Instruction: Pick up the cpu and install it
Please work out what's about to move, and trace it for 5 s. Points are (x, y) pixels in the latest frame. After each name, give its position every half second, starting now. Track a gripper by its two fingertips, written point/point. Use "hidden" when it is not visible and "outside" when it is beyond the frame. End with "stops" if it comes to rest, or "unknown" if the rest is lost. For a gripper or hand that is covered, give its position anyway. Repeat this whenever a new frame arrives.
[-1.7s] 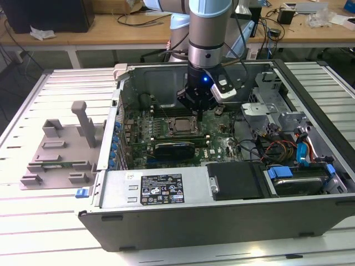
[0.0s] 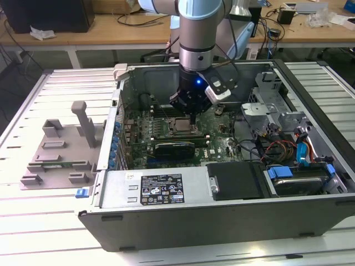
gripper: (192, 123)/(192, 123) (189, 123)/(189, 123) (183, 124)/(183, 124) (180, 124)/(179, 124) (176, 125)/(176, 125) (174, 126)/(174, 126) (173, 126)/(173, 126) (173, 126)/(173, 126) (173, 124)/(173, 124) stops

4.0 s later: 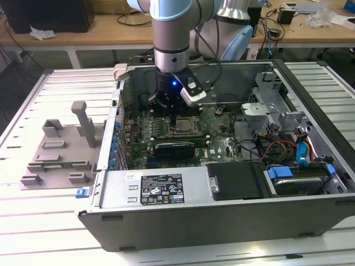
gripper: (173, 124)/(173, 124) (173, 122)/(173, 122) (175, 122)/(175, 122) (181, 122)/(181, 122) (183, 122)/(183, 122) (184, 122)/(184, 122) (184, 119)/(184, 119) (184, 116)/(184, 116) stops

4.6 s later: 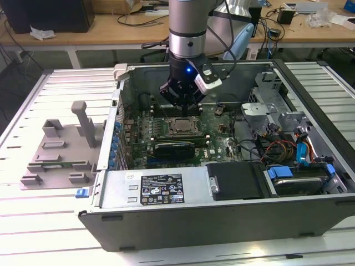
metal CPU socket lever: (163, 110) (163, 110) (163, 110) (163, 110) (163, 110) (163, 110) (163, 110) (163, 110) (163, 110) (165, 110) (171, 111)
gripper: (184, 116)/(184, 116) (182, 116)/(181, 116) (172, 116)/(172, 116) (164, 116)/(164, 116) (160, 116)/(160, 116) (160, 114)/(160, 114) (159, 111)/(159, 112) (155, 109)/(155, 109) (153, 104)/(153, 104) (154, 101)/(154, 101) (161, 101)/(160, 101)

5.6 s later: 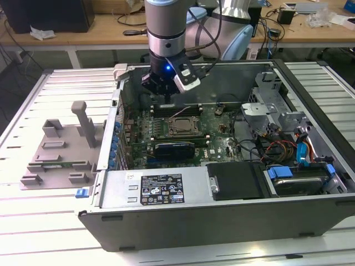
gripper: (168, 102)/(168, 102) (169, 102)/(169, 102) (172, 103)/(171, 103) (174, 106)/(174, 106) (178, 108)/(178, 108) (180, 110)/(180, 110) (181, 111)/(181, 111) (182, 112)/(182, 112) (182, 111)/(182, 111) (183, 112)/(183, 112) (184, 113)/(184, 113)

